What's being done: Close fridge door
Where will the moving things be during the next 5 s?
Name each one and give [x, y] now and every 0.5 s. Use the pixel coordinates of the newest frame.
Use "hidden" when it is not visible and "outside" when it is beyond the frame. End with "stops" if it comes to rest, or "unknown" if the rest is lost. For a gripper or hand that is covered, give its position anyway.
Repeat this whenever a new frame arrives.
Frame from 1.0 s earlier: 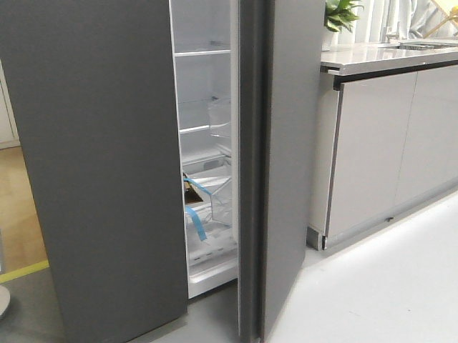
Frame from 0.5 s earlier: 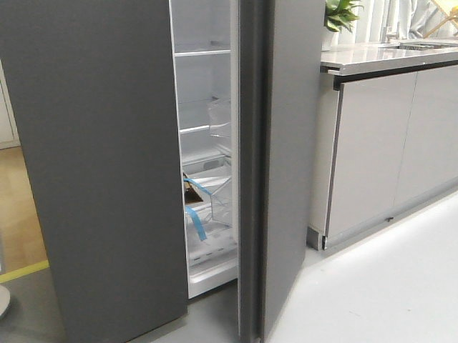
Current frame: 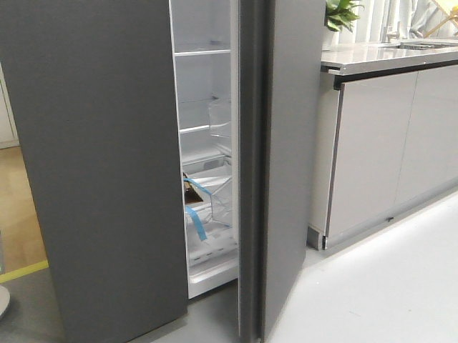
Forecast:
grey fridge door: [272, 154] [276, 159] [278, 162] [280, 165] [282, 168] stops

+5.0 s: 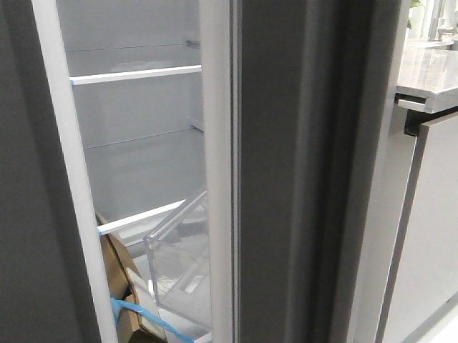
grey fridge door: [283, 170] [283, 170] [283, 170] [278, 168] [256, 166] [229, 164] [224, 164] stops

